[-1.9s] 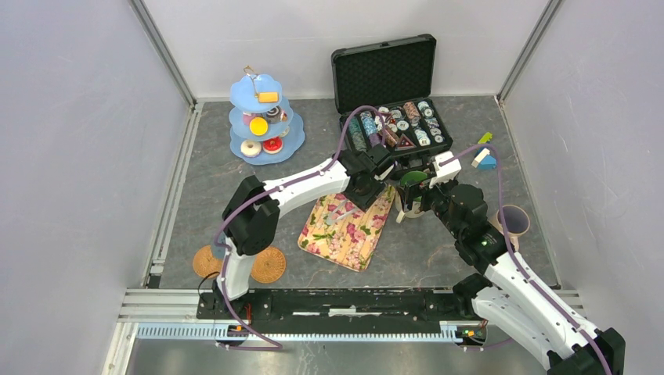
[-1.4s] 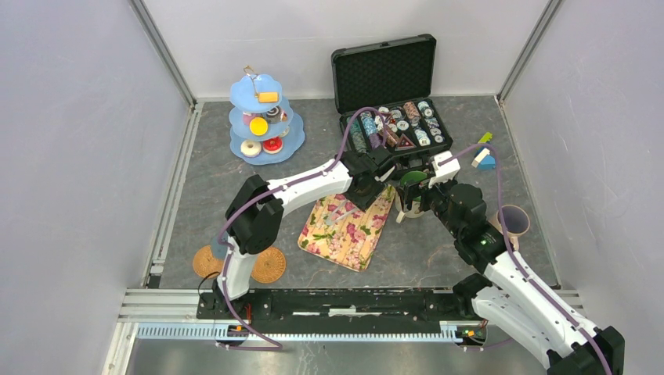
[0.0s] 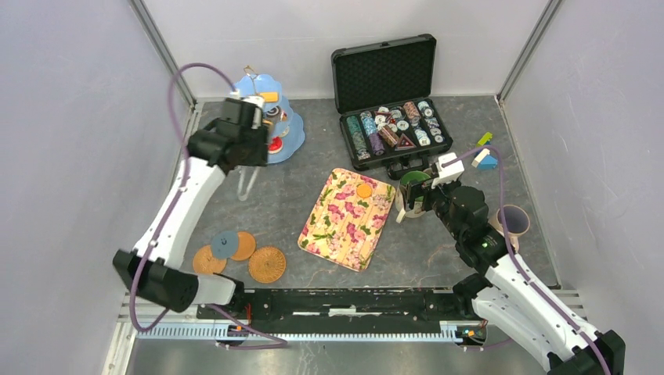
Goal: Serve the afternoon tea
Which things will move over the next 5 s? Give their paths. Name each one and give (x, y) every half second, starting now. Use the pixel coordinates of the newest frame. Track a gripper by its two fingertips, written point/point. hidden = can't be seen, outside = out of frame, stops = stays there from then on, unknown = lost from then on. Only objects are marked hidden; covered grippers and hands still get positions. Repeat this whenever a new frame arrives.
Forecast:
metal tongs: (255, 163) (221, 143) (230, 120) (236, 114) (239, 116) (241, 117) (263, 139) (290, 168) (318, 195) (347, 210) (347, 206)
round orange biscuit: (267, 126) (224, 110) (231, 92) (238, 89) (240, 91) stops
robot's left gripper: (249, 157)/(266, 159) (216, 138)/(232, 133) (226, 115)/(241, 111) (232, 117)/(247, 113) (233, 117)/(247, 113) (232, 117)/(248, 113) (229, 117)/(246, 113) (217, 129)/(234, 125) (317, 187)/(332, 194) (344, 205)/(358, 214) (342, 202)/(356, 210)

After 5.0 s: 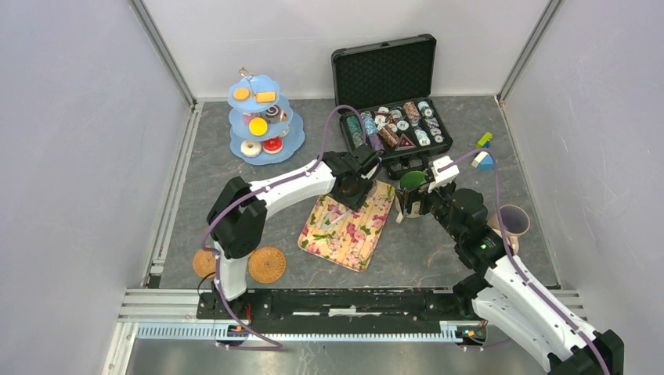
metal tongs: (348, 206) (347, 208) (347, 207) (345, 195) (283, 157) (239, 137) (243, 131) stops
round orange biscuit: hidden hidden hidden hidden (294, 125) (244, 104) (247, 101) stops
robot's left gripper: (342, 202)/(356, 210) (342, 204)/(355, 212) (342, 204)/(355, 211) (339, 195)/(352, 202) (276, 152)/(292, 153) (230, 137)/(247, 134) (235, 130)/(251, 127) (238, 127)/(254, 124) (239, 126)/(254, 123) (237, 126)/(254, 123) (234, 122)/(252, 119)

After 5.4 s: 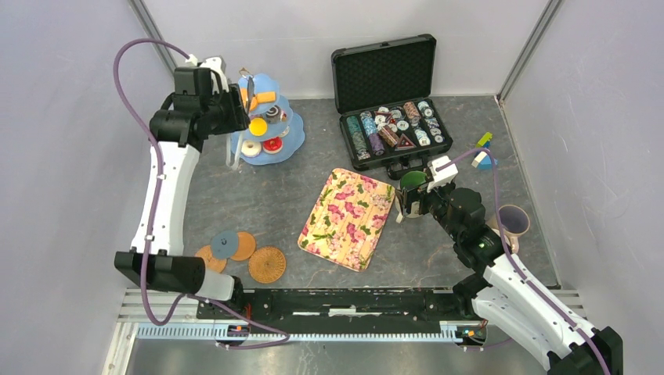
metal tongs: (238, 124) (287, 168) (316, 216) (328, 233) (331, 231) stops
woven round coaster: (267, 264) (267, 264) (267, 264) (267, 264) (267, 264) (267, 264) (267, 264) (278, 242) (288, 206) (293, 185) (293, 183)
robot's left gripper: (232, 123)/(250, 120) (287, 164)/(303, 167) (317, 222)/(332, 226) (322, 227)/(338, 231) (318, 224)/(342, 229) (307, 216)/(337, 220) (262, 262)/(289, 250) (272, 242)/(293, 224) (285, 198)/(305, 182) (288, 183)/(309, 169) (284, 170)/(307, 158)

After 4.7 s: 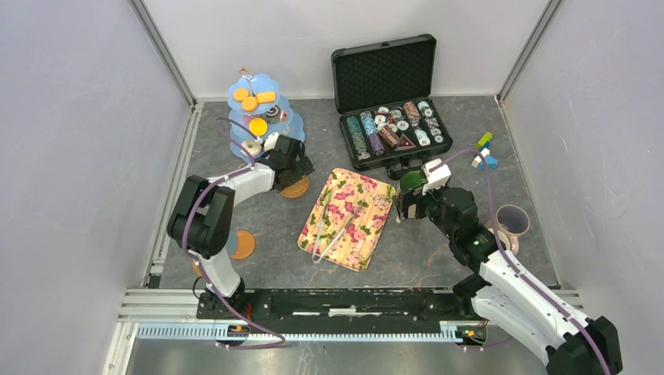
green-lined floral mug: (414, 194) (414, 194) (416, 193) (418, 193) (417, 193) (387, 186) (347, 177) (307, 169) (297, 168) (293, 170) (289, 172)
robot's left gripper: (286, 183)/(308, 170) (308, 160)/(331, 151) (381, 207)/(404, 215) (403, 211)/(418, 219) (401, 213)/(405, 215) (400, 207)/(404, 210) (349, 172)/(353, 174) (296, 187)/(300, 188) (289, 178)/(294, 178) (285, 188)/(290, 188) (286, 191)/(290, 191)
robot's right gripper: (394, 196)/(421, 184) (395, 195)/(423, 183) (426, 180)/(459, 175) (436, 181)/(470, 179) (437, 182)/(470, 180) (438, 182)/(472, 180) (432, 181)/(465, 178) (424, 180)/(456, 176) stops

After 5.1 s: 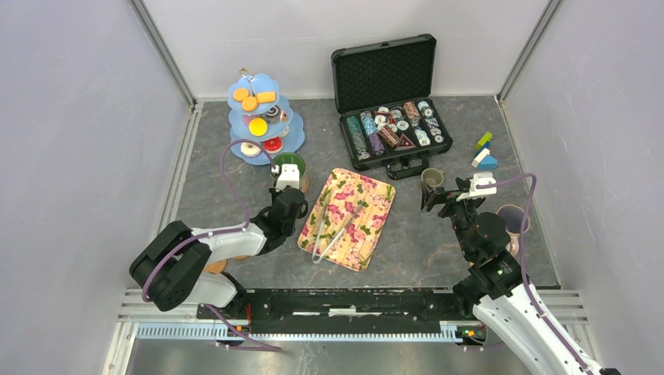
smooth brown coaster: (241, 246) (241, 246) (241, 246) (241, 245) (241, 245) (245, 236) (255, 209) (255, 189) (258, 183) stops
robot's left gripper: (286, 191)/(290, 191) (286, 190)/(290, 190) (283, 188)/(294, 188) (254, 192)/(282, 181) (242, 238)/(255, 224) (249, 225)/(253, 218) (256, 196)/(257, 194) (261, 178)/(261, 178) (261, 175)/(261, 174) (244, 155)/(259, 135) (282, 148)/(313, 156)
robot's right gripper: (422, 181)/(455, 178) (422, 182)/(455, 178) (421, 183)/(454, 179) (420, 185)/(453, 181) (419, 186)/(451, 181) (419, 186)/(450, 182) (418, 186)/(450, 182) (419, 186)/(451, 182) (419, 186)/(451, 182) (419, 179)/(452, 173) (479, 174)/(513, 184)

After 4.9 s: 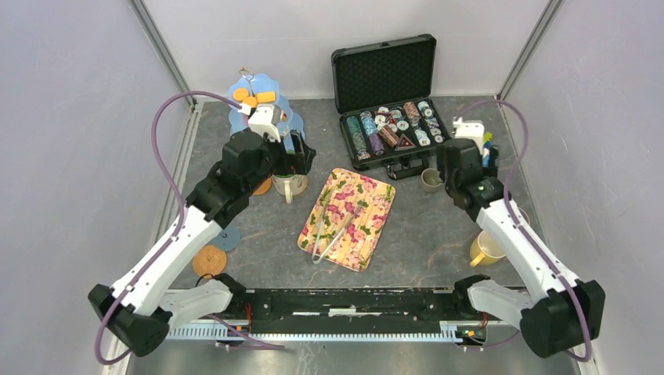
pink mug: (510, 225) (510, 225) (510, 218) (508, 204) (440, 173) (405, 182) (407, 179) (409, 178) (407, 175) (399, 171) (392, 168)
robot's left gripper: (283, 148)/(313, 150) (278, 155)/(310, 165) (280, 155)/(311, 165) (285, 157)/(316, 168) (332, 164)/(356, 179) (382, 197)/(403, 225) (399, 193)/(413, 212) (404, 189)/(411, 197) (404, 191)/(406, 193) (399, 184)/(401, 187) (387, 182)/(390, 185)
robot's right gripper: (454, 168)/(489, 170) (492, 193)/(519, 207) (494, 209)/(501, 213) (504, 193)/(505, 194) (440, 157)/(440, 157) (415, 165)/(415, 166) (422, 159)/(422, 160) (424, 162)/(424, 163) (423, 159)/(423, 161) (419, 145)/(423, 163) (404, 144)/(421, 156)

